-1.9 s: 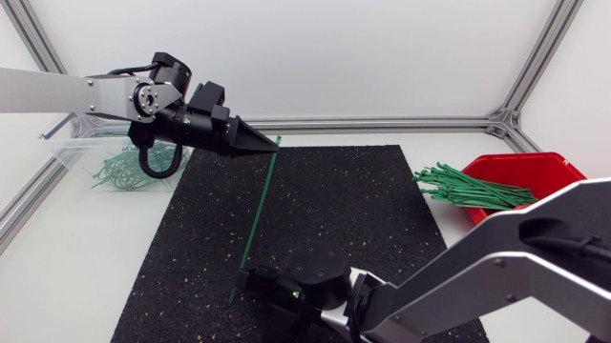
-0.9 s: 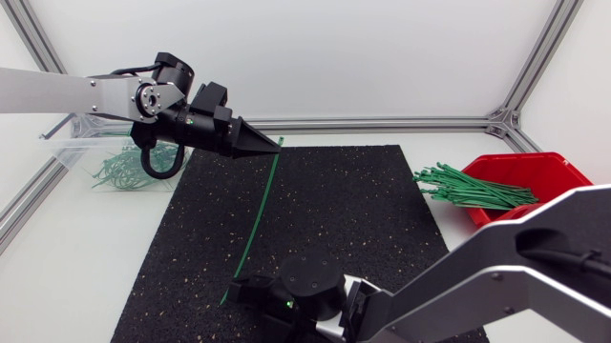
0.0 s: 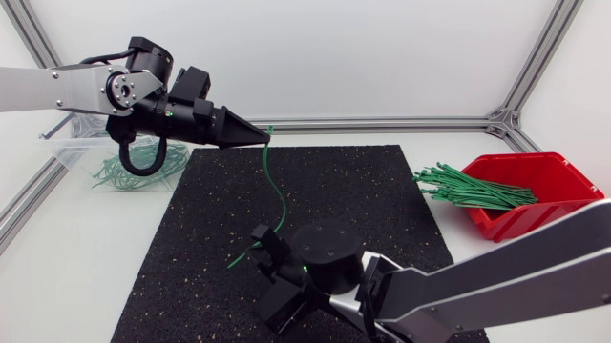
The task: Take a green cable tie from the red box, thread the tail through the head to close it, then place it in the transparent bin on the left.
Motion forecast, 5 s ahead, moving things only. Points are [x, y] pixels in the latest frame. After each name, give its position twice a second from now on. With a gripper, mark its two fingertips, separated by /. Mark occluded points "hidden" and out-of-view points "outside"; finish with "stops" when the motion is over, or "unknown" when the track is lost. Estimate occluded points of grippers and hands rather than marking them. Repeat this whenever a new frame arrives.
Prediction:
green cable tie: [273, 198] [289, 187] [298, 183] [297, 187] [293, 191] [290, 194] [293, 196] [300, 199] [303, 202] [302, 203] [296, 201]
robot's left gripper: [270, 142]/[270, 142] [268, 132]/[268, 132] [275, 139]/[275, 139] [277, 146]/[277, 146] [280, 132]/[280, 132] [285, 135]/[285, 135] [285, 138]/[285, 138] [284, 139]/[284, 139] [284, 141]/[284, 141] [286, 150]/[286, 150] [284, 150]/[284, 150]
robot's right gripper: [246, 251]/[246, 251] [285, 248]/[285, 248] [300, 242]/[300, 242] [304, 235]/[304, 235] [291, 236]/[291, 236] [286, 217]/[286, 217] [291, 210]/[291, 210] [304, 222]/[304, 222] [313, 218]/[313, 218] [307, 221]/[307, 221] [287, 170]/[287, 170]

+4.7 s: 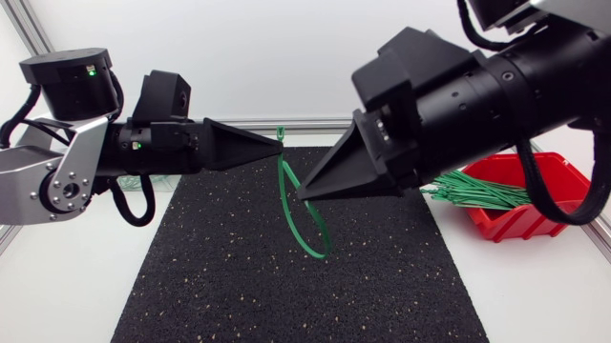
green cable tie: [302, 204] [292, 199] [287, 194] [292, 189] [295, 184] [294, 175] [293, 166] [291, 155] [289, 142] [288, 133] [289, 133]
robot's left gripper: [284, 150]/[284, 150] [285, 156]/[285, 156] [288, 152]/[288, 152] [288, 153]/[288, 153] [290, 155]/[290, 155] [292, 149]/[292, 149] [284, 126]/[284, 126] [294, 115]/[294, 115] [291, 106]/[291, 106] [287, 95]/[287, 95] [289, 103]/[289, 103]
robot's right gripper: [293, 202]/[293, 202] [272, 182]/[272, 182] [263, 154]/[263, 154] [279, 147]/[279, 147] [291, 146]/[291, 146] [276, 140]/[276, 140] [270, 123]/[270, 123] [276, 112]/[276, 112] [274, 91]/[274, 91] [265, 86]/[265, 86] [266, 77]/[266, 77]

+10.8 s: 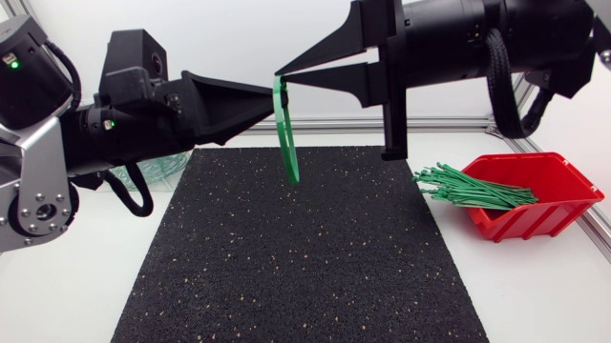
green cable tie: [285, 128] [287, 122] [287, 119] [286, 118] [285, 117] [286, 117] [285, 118] [283, 118] [281, 118] [284, 143] [260, 149]
robot's left gripper: [290, 99]/[290, 99] [288, 97]/[288, 97] [287, 95]/[287, 95] [287, 94]/[287, 94] [286, 93]/[286, 93] [286, 93]/[286, 93] [281, 93]/[281, 93] [281, 98]/[281, 98] [280, 100]/[280, 100] [285, 131]/[285, 131] [259, 141]/[259, 141]
robot's right gripper: [273, 77]/[273, 77] [269, 67]/[273, 87] [293, 52]/[297, 77] [274, 64]/[278, 87] [267, 64]/[271, 83] [272, 72]/[272, 73] [264, 84]/[264, 84] [267, 94]/[267, 94] [269, 80]/[271, 89] [287, 65]/[299, 93] [306, 94]/[331, 117]

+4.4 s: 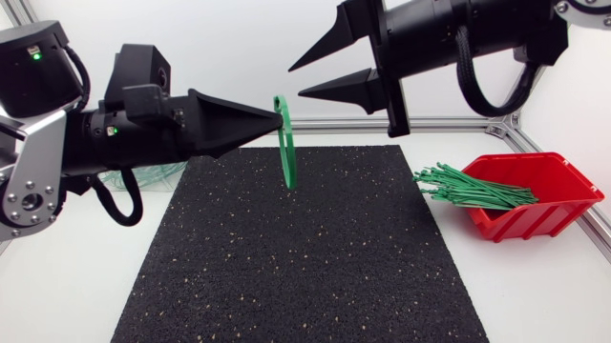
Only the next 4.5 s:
green cable tie: [285, 139] [280, 158] [181, 111] [165, 133] [150, 154] [143, 162] stops
robot's left gripper: [284, 124]/[284, 124] [270, 142]/[270, 142] [169, 97]/[170, 97] [106, 69]/[106, 69] [105, 83]/[120, 86] [73, 60]/[121, 71] [37, 60]/[99, 73] [28, 85]/[96, 100] [16, 119]/[87, 126] [28, 156]/[95, 159]
robot's right gripper: [284, 69]/[294, 94] [298, 90]/[321, 115] [348, 115]/[386, 131] [379, 115]/[433, 120] [397, 112]/[456, 112] [444, 98]/[509, 97] [507, 115]/[581, 111] [550, 142]/outside [532, 173]/[609, 169] [490, 197]/[552, 195]

